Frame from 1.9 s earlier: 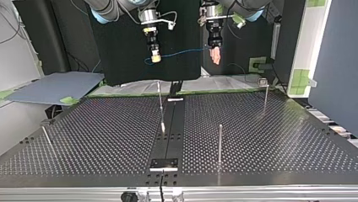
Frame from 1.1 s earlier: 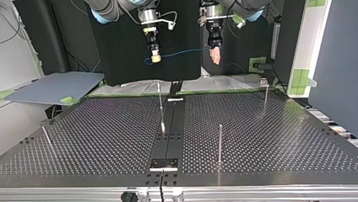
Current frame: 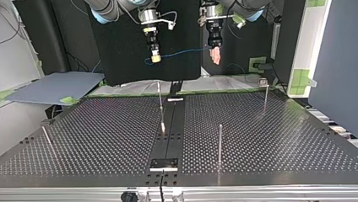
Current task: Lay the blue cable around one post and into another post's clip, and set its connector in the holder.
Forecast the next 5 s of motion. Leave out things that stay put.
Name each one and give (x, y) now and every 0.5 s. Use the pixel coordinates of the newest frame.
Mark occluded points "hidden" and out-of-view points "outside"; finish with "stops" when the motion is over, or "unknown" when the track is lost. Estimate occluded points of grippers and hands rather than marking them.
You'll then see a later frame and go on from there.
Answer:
blue cable: (190, 50) (190, 50) (190, 49) (190, 48) (191, 42) (192, 39) (195, 49) (192, 62) (196, 71) (204, 84) (214, 97)
robot's left gripper: (215, 54) (215, 54) (215, 54) (215, 54) (222, 40) (223, 38) (227, 44) (223, 60) (224, 75) (242, 90) (263, 116)
robot's right gripper: (156, 58) (156, 58) (156, 55) (156, 55) (156, 55) (158, 56) (163, 63) (153, 80) (159, 80) (163, 90) (166, 100)

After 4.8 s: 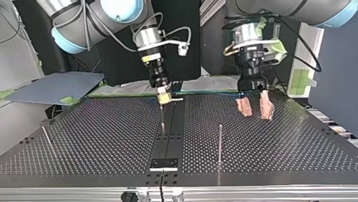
blue cable: (210, 92) (219, 105) (225, 112) (225, 121) (223, 133) (221, 136) (219, 139) (216, 141) (213, 141) (205, 141) (203, 137)
robot's left gripper: (255, 106) (266, 121) (278, 125) (266, 129) (252, 141) (252, 144) (251, 142) (251, 141) stops
robot's right gripper: (164, 96) (168, 106) (165, 115) (171, 134) (173, 155) (170, 163) (159, 146) (147, 141) (146, 132) (126, 126) (125, 111)

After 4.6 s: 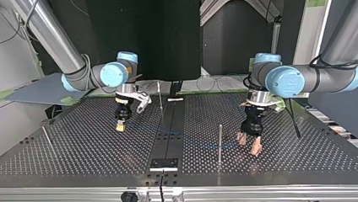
blue cable: (204, 141) (203, 136) (202, 131) (201, 126) (200, 124) (197, 122) stops
robot's left gripper: (249, 141) (249, 141) (249, 141) (250, 141) (249, 141) (248, 141) (248, 141) (250, 141) (250, 141) (245, 139) (242, 138)
robot's right gripper: (122, 125) (129, 106) (147, 79) (135, 69) (131, 63) (120, 57) (117, 59) (124, 62) (120, 68) stops

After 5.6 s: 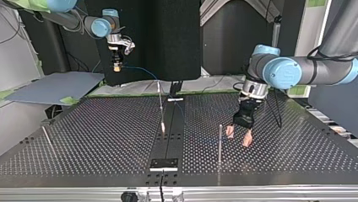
robot's left gripper: (239, 133) (241, 129) (240, 124) (239, 110) (226, 84) (211, 66) (202, 59) (191, 52) (187, 49) (188, 47) (184, 51)
robot's right gripper: (118, 67) (119, 67) (119, 67) (119, 67) (119, 67) (120, 67) (129, 63) (124, 63) (122, 66) (126, 63) (129, 63)

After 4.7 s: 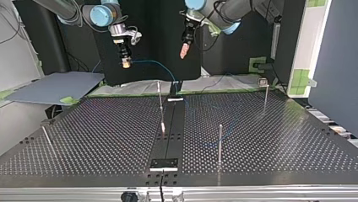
robot's left gripper: (186, 48) (184, 51) (180, 55) (182, 60) (193, 59) (203, 61) (210, 78) (226, 101) (235, 93) (241, 100) (261, 108)
robot's right gripper: (127, 63) (132, 60) (137, 58) (140, 57) (131, 60) (126, 62) stops

